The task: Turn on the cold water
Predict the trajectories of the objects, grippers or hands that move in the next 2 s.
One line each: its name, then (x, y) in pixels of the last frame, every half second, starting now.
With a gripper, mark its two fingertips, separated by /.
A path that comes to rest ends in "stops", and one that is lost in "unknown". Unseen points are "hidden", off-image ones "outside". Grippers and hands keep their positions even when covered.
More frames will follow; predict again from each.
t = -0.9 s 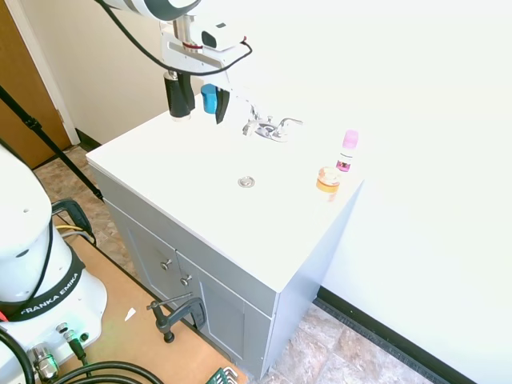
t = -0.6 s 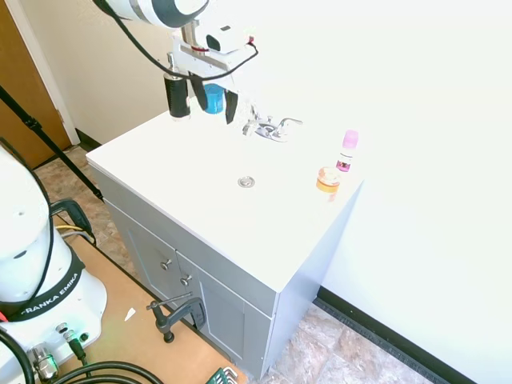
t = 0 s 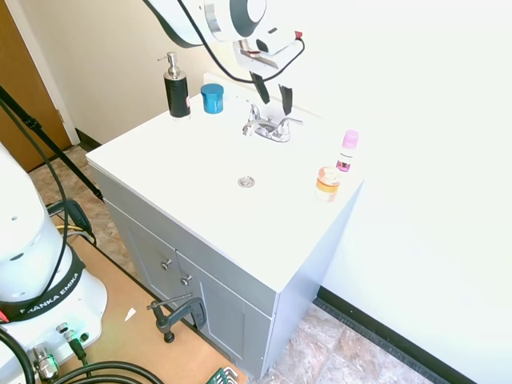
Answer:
gripper: (293, 101)/(274, 92) (315, 103)/(296, 94) (315, 116)/(298, 107) (313, 119)/(294, 110) (300, 125)/(282, 114)

